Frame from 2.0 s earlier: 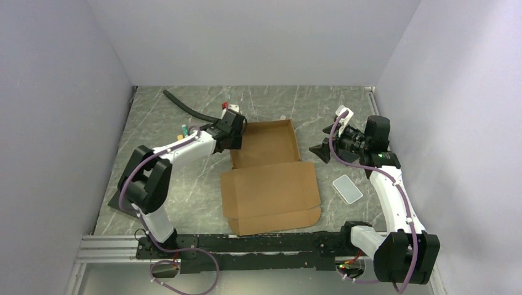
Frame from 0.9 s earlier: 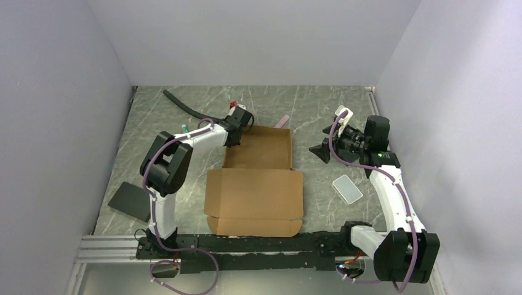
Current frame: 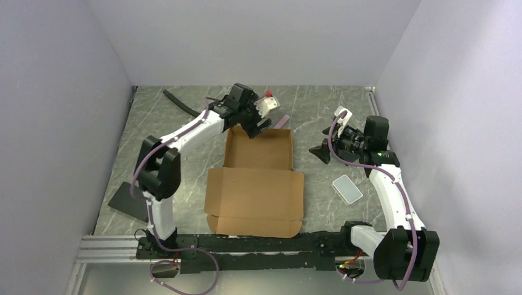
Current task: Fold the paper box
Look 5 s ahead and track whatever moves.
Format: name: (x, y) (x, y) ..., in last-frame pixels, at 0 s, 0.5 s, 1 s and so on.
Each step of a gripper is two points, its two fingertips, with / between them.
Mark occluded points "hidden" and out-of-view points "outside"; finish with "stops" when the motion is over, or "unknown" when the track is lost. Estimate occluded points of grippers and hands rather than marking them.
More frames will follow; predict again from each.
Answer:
brown cardboard box: (256, 183) (256, 183) (258, 183) (271, 166) (262, 161) (259, 161) (262, 160) (263, 160) (260, 159) (259, 156) (259, 152)
robot's left gripper: (253, 116)/(261, 132) (262, 124)/(264, 132) (261, 131)/(261, 131) (235, 123)/(235, 123) (208, 154)/(208, 154) (201, 167)/(201, 167) (205, 168)/(205, 168) (209, 157)/(229, 159) (273, 183)/(281, 208) (280, 182)/(282, 192) (281, 181)/(281, 181)
robot's right gripper: (310, 149)/(323, 132) (310, 151)/(322, 134) (310, 151)/(323, 135) (313, 149)/(326, 132) (309, 147)/(321, 137) (308, 148)/(321, 147) (307, 152)/(319, 151) (309, 151)/(320, 145) (312, 149)/(324, 143) stops

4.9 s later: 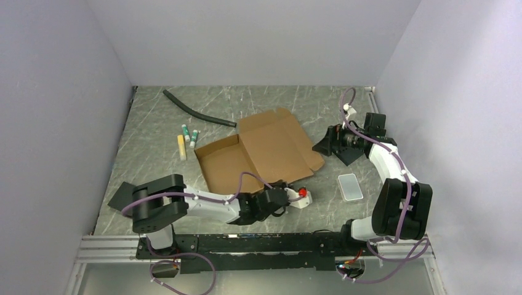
brown cardboard box: (259, 152) (263, 152) (273, 151) (289, 151) (284, 161) (285, 160) (285, 156) (285, 152) (284, 149) stops
robot's left gripper: (283, 181)/(283, 181) (286, 180)/(286, 180) (285, 178)/(291, 192) (231, 145)/(251, 162) (213, 139)/(234, 146) (232, 136)/(243, 141) (245, 134)/(245, 134) stops
robot's right gripper: (313, 147)/(326, 142) (309, 146)/(318, 148) (315, 144)/(315, 144) (325, 120)/(325, 120) (303, 119)/(303, 118) (302, 118)/(303, 117) (301, 116)/(302, 114) (291, 104)/(303, 93) (303, 105)/(322, 95) (324, 132)/(342, 125) (322, 129)/(328, 127)

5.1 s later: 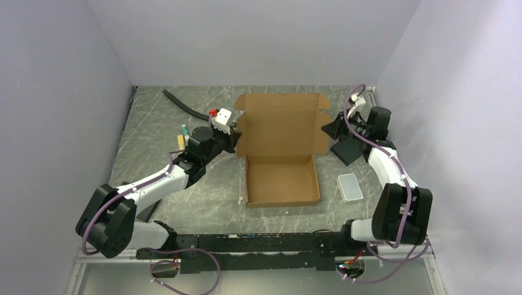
brown cardboard box: (282, 147) (286, 143) (290, 139) (291, 137) (292, 134) (292, 135) (294, 138) (294, 141) (295, 146) (298, 156) (301, 162)
robot's left gripper: (241, 133)/(241, 133) (247, 123)/(247, 123) (254, 126)/(254, 126) (257, 116)/(257, 116) (259, 117)/(259, 117) (259, 123)/(259, 123) (260, 128)/(260, 128) (261, 131)/(261, 131) (262, 138)/(262, 138) (265, 145)/(265, 145) (270, 151)/(270, 151)
robot's right gripper: (322, 127)/(325, 126) (322, 114)/(322, 114) (325, 122)/(325, 122) (326, 111)/(326, 111) (325, 116)/(325, 116) (326, 121)/(327, 121) (321, 125)/(324, 125) (326, 128)/(327, 128) (326, 132)/(327, 132) (324, 142)/(328, 141) (323, 151)/(335, 148)

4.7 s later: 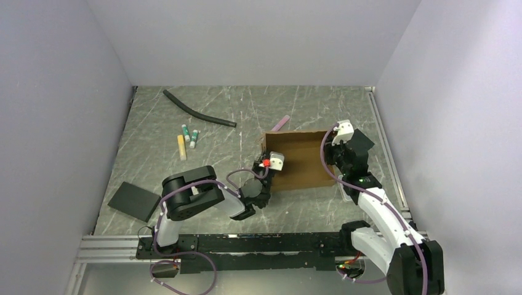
robot's left gripper: (267, 148)/(267, 148) (270, 152)/(270, 152) (270, 153)/(270, 153) (272, 154)/(272, 154) (273, 155)/(273, 155) (269, 168)/(289, 177) (238, 154)/(260, 162) (226, 167)/(247, 174) (241, 167)/(260, 169) (249, 171)/(266, 171) (250, 171)/(266, 169)
robot's right gripper: (323, 146)/(329, 144) (325, 154)/(340, 149) (338, 160)/(359, 151) (326, 159)/(336, 134) (323, 146)/(324, 140) (324, 145)/(324, 144) (323, 150)/(323, 150) (313, 176)/(313, 175) (310, 195)/(308, 177) (317, 164)/(330, 150) (328, 162)/(333, 161)

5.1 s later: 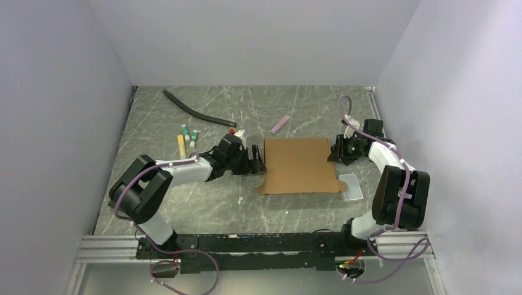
brown cardboard box: (300, 166) (297, 165) (294, 164) (294, 163) (295, 163) (291, 158) (285, 151) (278, 143) (279, 143) (280, 141) (274, 133)
robot's left gripper: (249, 171)/(265, 169) (244, 174)/(259, 169) (247, 172)/(261, 166) (250, 173)/(262, 166) (255, 173)/(265, 165) (265, 165)/(271, 159) (257, 158)/(264, 150) (255, 153)/(261, 141) (256, 153)/(261, 140) (257, 151)/(261, 138) (233, 140)/(239, 122)
robot's right gripper: (328, 159)/(331, 159) (322, 155)/(326, 155) (320, 155)/(324, 156) (323, 155)/(325, 156) (324, 155)/(325, 156) (325, 155)/(326, 156) (327, 146)/(343, 137) (300, 171)/(303, 145) (290, 167)/(293, 144) (291, 154)/(293, 143) (290, 148)/(294, 135)

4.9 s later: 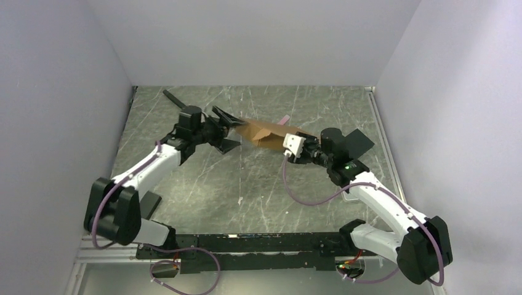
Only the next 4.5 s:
brown cardboard box: (274, 135) (276, 117) (271, 141) (271, 153) stops
robot's left gripper: (240, 142)/(246, 124) (207, 143)/(219, 134) (207, 155)/(222, 149) (212, 167)/(226, 158) (211, 159)/(227, 152) (227, 168)/(244, 168) (229, 163)/(247, 164) (230, 166)/(247, 165) (232, 168)/(248, 167) (235, 167)/(250, 166)
robot's right gripper: (289, 150)/(294, 137) (285, 126)/(292, 119) (280, 143)/(284, 147) (278, 150)/(287, 157) (296, 155)/(312, 156) (305, 188)/(307, 162) (298, 201)/(295, 185) (295, 196)/(294, 189) (294, 190)/(294, 189) (293, 188)/(293, 187)

